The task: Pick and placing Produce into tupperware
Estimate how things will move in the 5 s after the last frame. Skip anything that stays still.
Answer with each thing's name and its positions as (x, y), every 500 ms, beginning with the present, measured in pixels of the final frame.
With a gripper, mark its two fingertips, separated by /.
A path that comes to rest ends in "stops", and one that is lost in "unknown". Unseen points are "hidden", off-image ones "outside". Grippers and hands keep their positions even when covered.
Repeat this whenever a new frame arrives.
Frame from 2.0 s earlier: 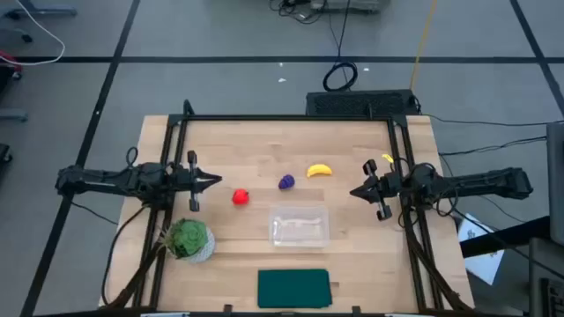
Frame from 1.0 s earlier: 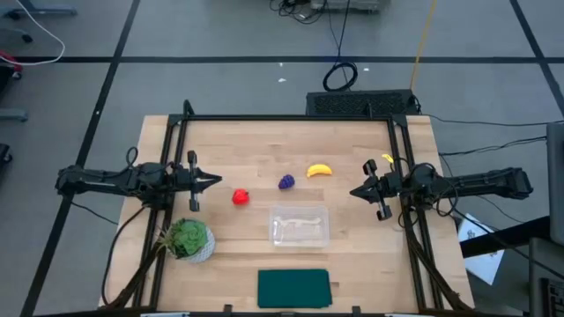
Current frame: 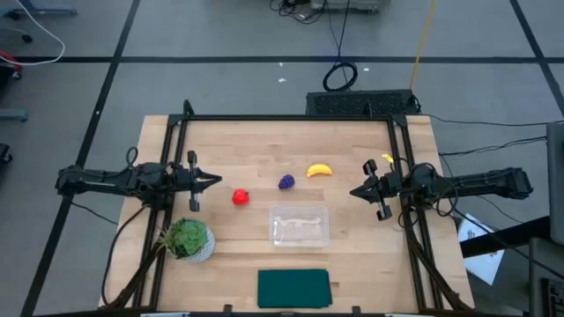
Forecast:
robot's left gripper: (222, 178)/(222, 180) (222, 178)/(222, 180) (222, 178)/(222, 179) (220, 175)/(220, 177) (221, 175)/(221, 177) (220, 174)/(220, 176) (220, 167)/(220, 169) (229, 167)/(229, 169) (228, 154)/(228, 156) (225, 150)/(226, 152) (231, 152)/(232, 154)

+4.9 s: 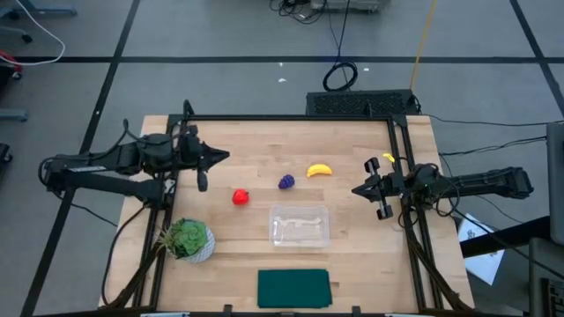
robot's left gripper: (230, 152)/(230, 154) (237, 155)/(237, 157) (236, 164)/(237, 166) (232, 171)/(232, 173) (234, 168)/(235, 170) (237, 173)/(237, 174) (237, 167)/(240, 177) (231, 168)/(237, 183) (231, 176)/(239, 191) (230, 181)/(238, 194) (234, 182)/(241, 195)

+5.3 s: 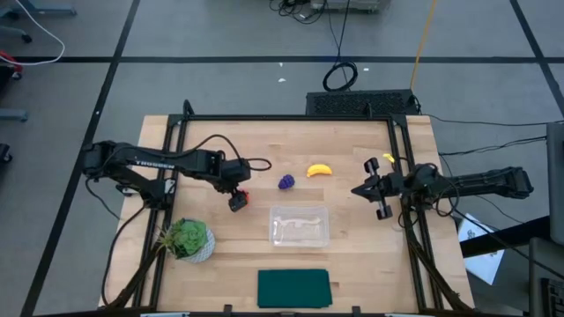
red toy strawberry: (241, 197) (241, 197) (241, 197) (241, 197) (241, 197) (241, 197) (240, 197) (240, 197) (245, 193) (250, 188) (249, 179)
robot's left gripper: (239, 185)/(245, 199) (240, 188)/(246, 202) (240, 187)/(245, 202) (238, 184)/(245, 200) (238, 188)/(244, 204) (237, 188)/(243, 204) (240, 189)/(245, 204) (240, 191)/(244, 204) (246, 184)/(250, 198) (251, 182)/(253, 197) (255, 168)/(256, 184)

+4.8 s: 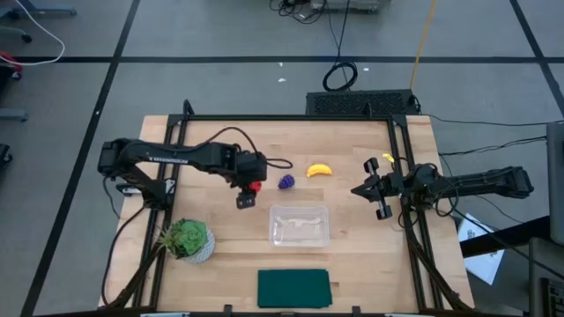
red toy strawberry: (253, 186) (243, 170) (236, 166) (233, 168) (229, 170) (226, 173) (235, 181) (234, 183) (232, 185) (232, 189) (232, 190)
robot's left gripper: (255, 177)/(256, 192) (246, 160)/(248, 176) (238, 158)/(239, 175) (236, 159)/(237, 177) (234, 165)/(235, 182) (231, 165)/(231, 182) (241, 175)/(240, 191) (240, 176)/(239, 193) (238, 178)/(235, 195) (238, 183)/(235, 200) (238, 184)/(234, 201)

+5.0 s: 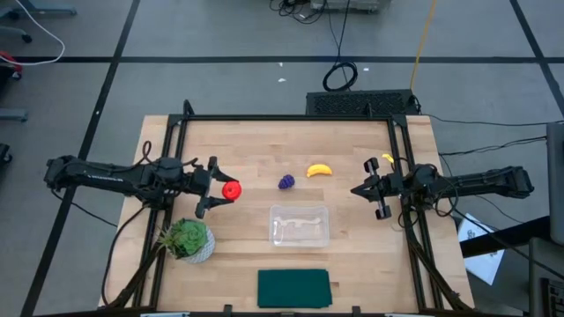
red toy strawberry: (232, 190) (232, 189) (231, 189) (237, 189) (247, 189) (259, 194) (266, 197) (269, 198) (271, 200) (272, 199) (278, 198)
robot's left gripper: (238, 184)/(234, 201) (238, 183)/(234, 200) (238, 183)/(234, 200) (242, 182)/(238, 199) (254, 182)/(250, 199) (270, 187)/(264, 205) (273, 191)/(267, 208) (280, 193)/(274, 211) (280, 194)/(273, 211) (280, 194)/(274, 211) (284, 191)/(279, 208)

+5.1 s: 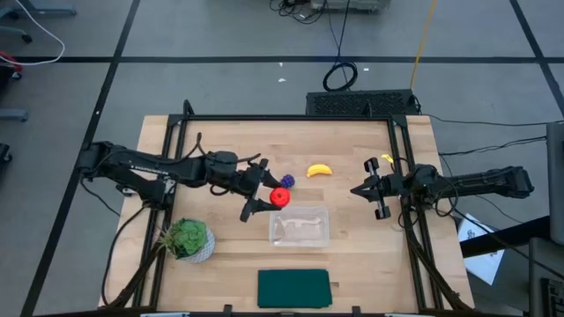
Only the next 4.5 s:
red toy strawberry: (279, 197) (291, 203) (286, 206) (286, 206) (297, 202) (296, 207) (294, 216) (293, 222) stops
robot's left gripper: (287, 191)/(282, 209) (298, 198)/(293, 215) (291, 200)/(289, 217) (290, 200)/(288, 216) (300, 193)/(299, 210) (298, 199)/(297, 215) (296, 208)/(295, 225) stops

